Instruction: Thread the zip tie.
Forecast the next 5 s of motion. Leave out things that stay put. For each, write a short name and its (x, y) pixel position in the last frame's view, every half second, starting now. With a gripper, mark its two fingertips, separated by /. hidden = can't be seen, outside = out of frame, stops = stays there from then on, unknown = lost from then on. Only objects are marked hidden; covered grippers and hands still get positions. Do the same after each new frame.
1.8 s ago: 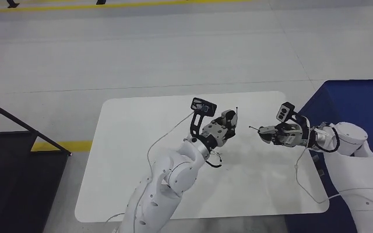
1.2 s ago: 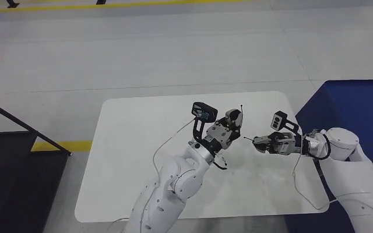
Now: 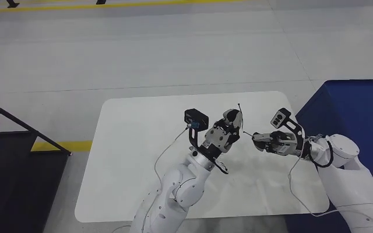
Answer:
robot's left gripper: (241, 111)/(241, 111) (241, 113)/(242, 113) (240, 113)/(240, 113) (242, 115)/(242, 115) (241, 116)/(241, 116) (239, 115)/(239, 115) (239, 117)/(240, 117) (242, 120)/(242, 120) (221, 111)/(251, 124) (210, 109)/(247, 127) (213, 111)/(251, 137)
robot's right gripper: (252, 138)/(252, 138) (250, 140)/(249, 140) (250, 140)/(249, 140) (250, 140)/(249, 140) (250, 140)/(249, 140) (250, 136)/(250, 137) (251, 137)/(251, 137) (249, 138)/(249, 138) (250, 134)/(250, 135) (253, 133)/(253, 134) (255, 129)/(255, 130)

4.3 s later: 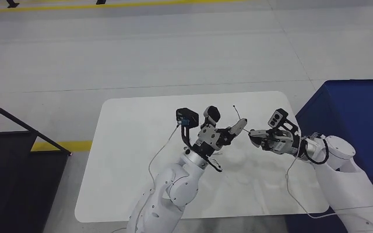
black zip tie: (240, 119) (242, 116) (244, 114) (247, 113) (249, 114) (252, 115) (250, 113) (254, 120) (254, 123) (255, 133) (256, 144)
black zip tie: (256, 135) (256, 133) (257, 131) (257, 130) (257, 130) (257, 130) (259, 126) (272, 119) (276, 118) (279, 123) (282, 131)
robot's left gripper: (214, 108)/(248, 121) (205, 107)/(244, 127) (219, 114)/(249, 134) (234, 118)/(249, 128) (240, 121)/(246, 125) (242, 122)/(244, 124) (244, 124)/(245, 124) (247, 126)/(247, 127) (247, 128)/(247, 128) (226, 118)/(254, 138) (193, 110)/(228, 124)
robot's right gripper: (248, 133)/(248, 134) (255, 133)/(255, 133) (254, 128)/(253, 129) (253, 129)/(253, 129) (253, 129)/(253, 129) (253, 129)/(253, 129) (253, 127)/(253, 128) (268, 118)/(267, 119) (274, 116)/(274, 117) (275, 117)/(275, 117) (271, 130)/(271, 131)

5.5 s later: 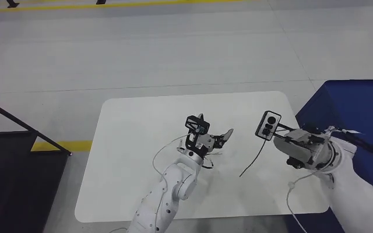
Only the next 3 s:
black zip tie: (258, 156) (251, 148) (231, 137) (216, 147) (212, 149) stops
black zip tie: (284, 138) (277, 129) (249, 127) (220, 138) (203, 140) stops
robot's left gripper: (201, 115)/(234, 131) (201, 115)/(235, 131) (178, 102)/(216, 115) stops
robot's right gripper: (287, 138)/(287, 139) (266, 145)/(266, 146) (246, 118)/(245, 119) (216, 134)/(216, 135) (217, 113)/(218, 141) (270, 97)/(251, 123) (270, 97)/(251, 124)

